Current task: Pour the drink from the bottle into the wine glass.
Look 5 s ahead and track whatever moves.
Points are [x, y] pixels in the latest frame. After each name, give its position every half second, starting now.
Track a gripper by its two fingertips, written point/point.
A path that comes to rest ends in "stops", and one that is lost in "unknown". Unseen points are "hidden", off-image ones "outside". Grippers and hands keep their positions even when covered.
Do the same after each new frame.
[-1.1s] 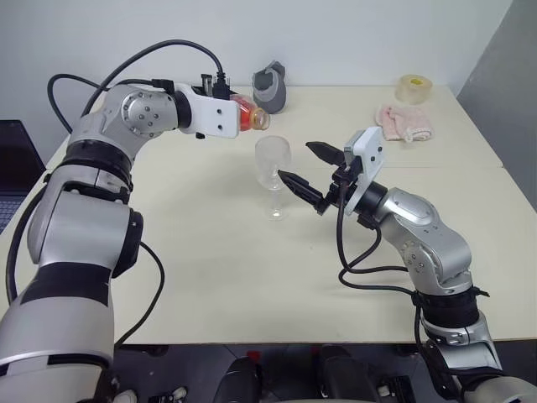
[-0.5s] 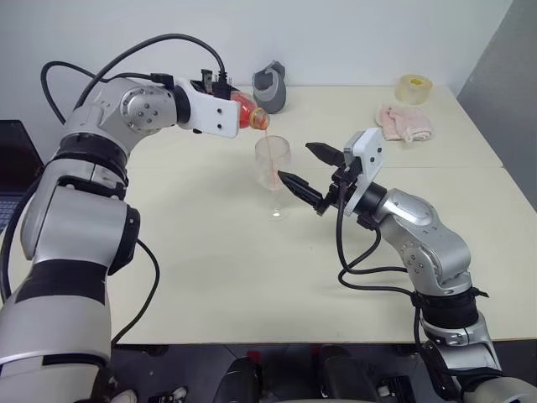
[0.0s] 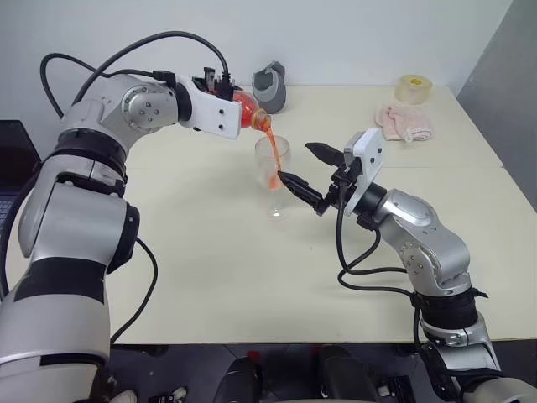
plastic bottle of red drink: [227, 102] [225, 103] [223, 102] [223, 101] [224, 101] [223, 103] [223, 104] [223, 102] [228, 83] [178, 138] [143, 184]
left gripper: [231, 117]/[242, 88] [228, 117]/[242, 91] [225, 116]/[238, 90] [225, 116]/[239, 89] [226, 115]/[239, 87] [227, 117]/[236, 88] [228, 118]/[234, 89] [232, 115]/[229, 86] [248, 92]/[215, 69] [199, 139]/[160, 135] [162, 177]/[123, 178]
right gripper: [277, 171]/[305, 144] [278, 174]/[305, 147] [277, 175]/[304, 149] [277, 175]/[304, 149] [277, 175]/[304, 149] [277, 177]/[304, 151] [278, 178]/[304, 152] [279, 179]/[305, 153] [279, 178]/[305, 152] [280, 183]/[306, 154] [276, 224]/[294, 185]

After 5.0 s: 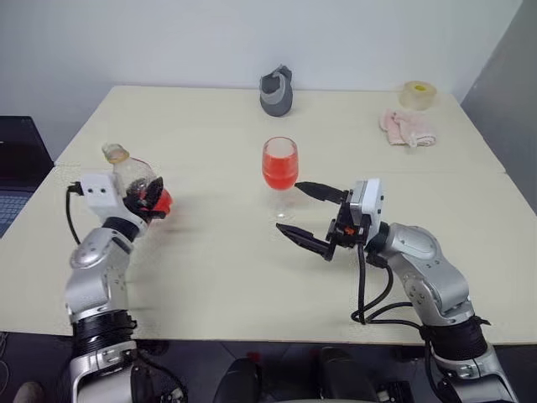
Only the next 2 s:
plastic bottle of red drink: [143, 185] [154, 183] [169, 189] stops
left gripper: [161, 177]/[122, 178] [171, 174]/[133, 176] [184, 180]/[148, 181] [198, 190]/[140, 192] [184, 207]/[122, 209]

